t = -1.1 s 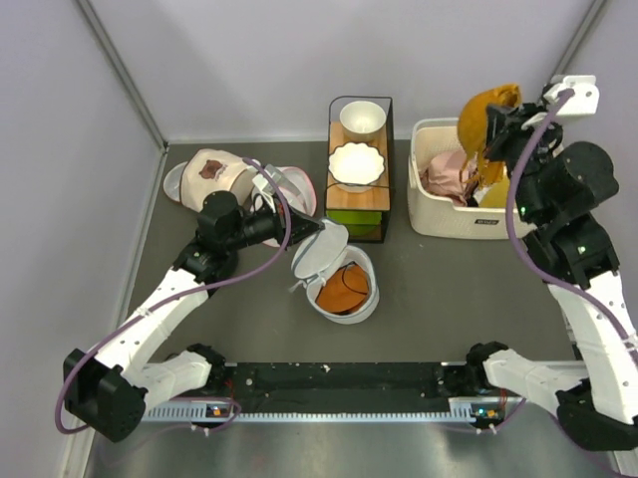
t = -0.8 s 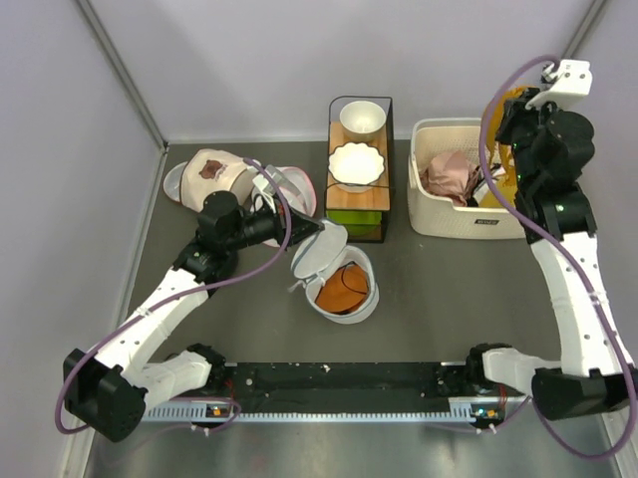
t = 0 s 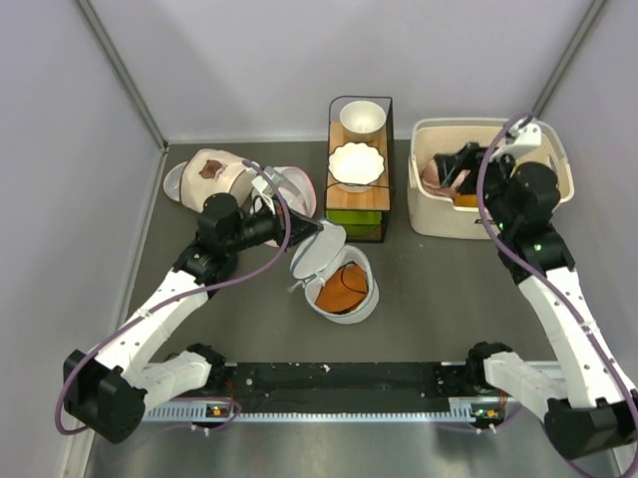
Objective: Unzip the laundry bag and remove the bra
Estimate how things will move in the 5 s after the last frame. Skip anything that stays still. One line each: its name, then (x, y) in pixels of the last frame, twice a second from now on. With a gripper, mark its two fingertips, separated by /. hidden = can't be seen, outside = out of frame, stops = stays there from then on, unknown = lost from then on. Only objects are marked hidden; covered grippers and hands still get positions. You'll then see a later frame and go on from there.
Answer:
orange bra with black straps: (343, 290) (343, 291) (342, 295) (346, 297) (354, 295) (357, 291) (345, 302) (345, 305) (345, 301) (342, 286) (343, 266)
white mesh laundry bag with grey trim: (336, 275) (335, 276) (335, 277) (337, 280) (345, 284) (347, 284) (338, 285) (338, 285) (339, 285) (344, 288) (338, 287)
robot's right gripper: (436, 155)/(462, 155) (341, 268)/(361, 257) (340, 299)/(363, 286) (354, 299)/(354, 299) (357, 275)/(357, 275) (349, 263)/(349, 263) (341, 280)/(358, 270) (335, 296)/(350, 286) (347, 305)/(347, 305) (340, 270)/(340, 270) (344, 245)/(344, 245)

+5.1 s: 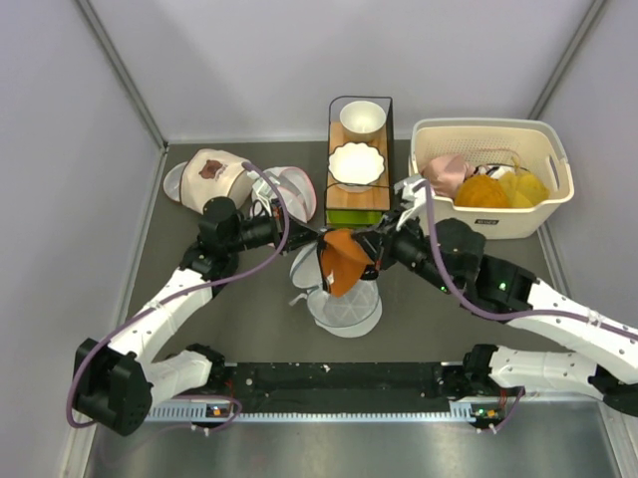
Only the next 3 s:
orange bra with black straps: (343, 262) (405, 190) (461, 171) (467, 187) (462, 193) stops
white mesh laundry bag with grey trim: (337, 287) (337, 287) (336, 288) (335, 289) (331, 288) (319, 285) (302, 282)
robot's left gripper: (323, 234)/(323, 234) (323, 235)/(323, 235) (322, 237)/(322, 237) (318, 239)/(318, 239) (315, 236)/(315, 236) (297, 225)/(300, 227) (261, 205)/(292, 213)
robot's right gripper: (352, 232)/(352, 232) (423, 162)/(423, 162) (490, 132)/(490, 132) (461, 142)/(500, 147) (452, 172)/(490, 178) (454, 198)/(491, 205) (452, 204)/(488, 211)

